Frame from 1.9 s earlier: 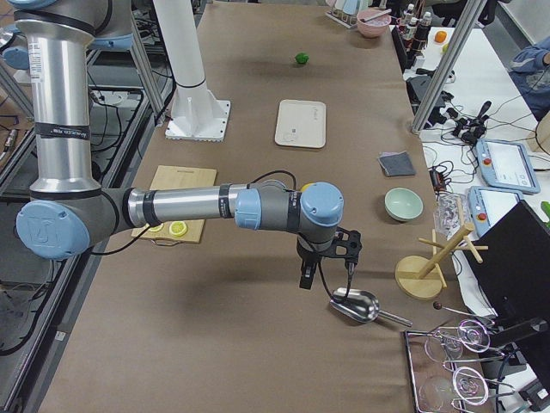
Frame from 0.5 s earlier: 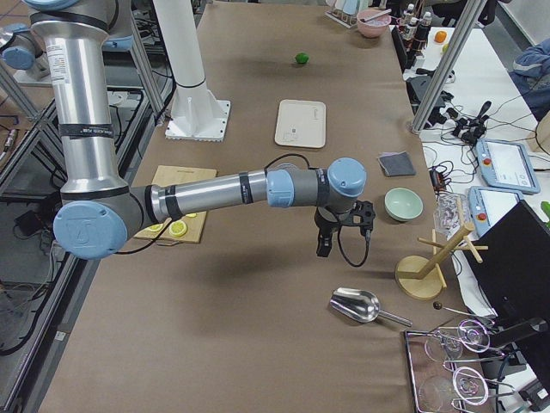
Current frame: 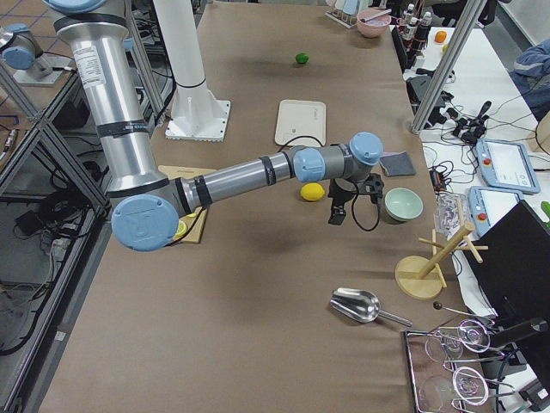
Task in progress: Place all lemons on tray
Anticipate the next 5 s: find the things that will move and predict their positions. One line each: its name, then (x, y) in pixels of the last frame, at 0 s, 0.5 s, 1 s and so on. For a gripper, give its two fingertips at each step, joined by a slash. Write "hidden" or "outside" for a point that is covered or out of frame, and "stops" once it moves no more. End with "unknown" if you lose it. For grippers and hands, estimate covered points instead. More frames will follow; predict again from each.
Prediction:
yellow lemon: (312, 192) (312, 192) (312, 192) (312, 192) (312, 192) (312, 192) (311, 192) (311, 183) (311, 162) (311, 141) (310, 129)
robot's left gripper: outside outside outside/(317, 5) (319, 25)/(320, 32) (311, 43)/(310, 51) (310, 47)/(309, 55) (308, 50)/(307, 57) (302, 54)/(301, 61) (300, 56)/(299, 61) (297, 56)/(297, 60) (302, 56)/(302, 60)
robot's right gripper: (330, 198)/(331, 222) (334, 180)/(336, 201) (330, 177)/(333, 197) (326, 178)/(328, 198) (321, 180)/(323, 199) (315, 181)/(318, 200) (311, 187)/(312, 203) (312, 183)/(313, 196) (317, 157)/(318, 170) (312, 133)/(313, 144) (310, 122)/(311, 133)

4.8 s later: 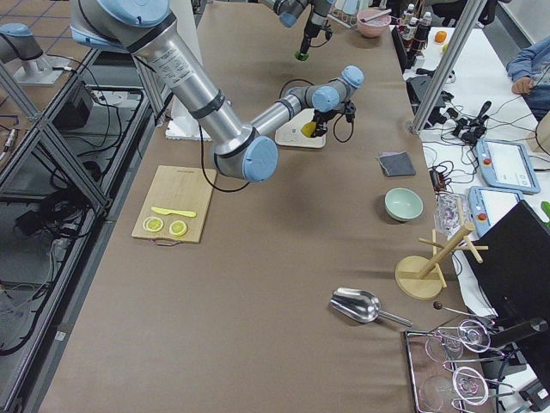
yellow lemon: (311, 129) (308, 129) (304, 128) (302, 129) (301, 131) stops
green lemon: (302, 55) (302, 65) (303, 75) (303, 82) hidden hidden hidden hidden (306, 111) stops
robot's left gripper: (299, 55)/(299, 59) (303, 60)/(303, 63) (301, 73)/(300, 76) (300, 87)/(298, 90) (304, 100)/(303, 104) (305, 101)/(303, 106) (317, 79)/(318, 85) (337, 39)/(338, 46) (327, 4)/(325, 13) outside/(309, 2) outside
robot's right gripper: (311, 125)/(312, 137) (307, 121)/(308, 132) (305, 123)/(306, 134) (301, 126)/(302, 138) (301, 126)/(302, 141) (309, 127)/(310, 145) (322, 136)/(322, 156) (325, 169)/(326, 191) (312, 198)/(314, 222) (321, 227)/(322, 253) (322, 245)/(322, 273)

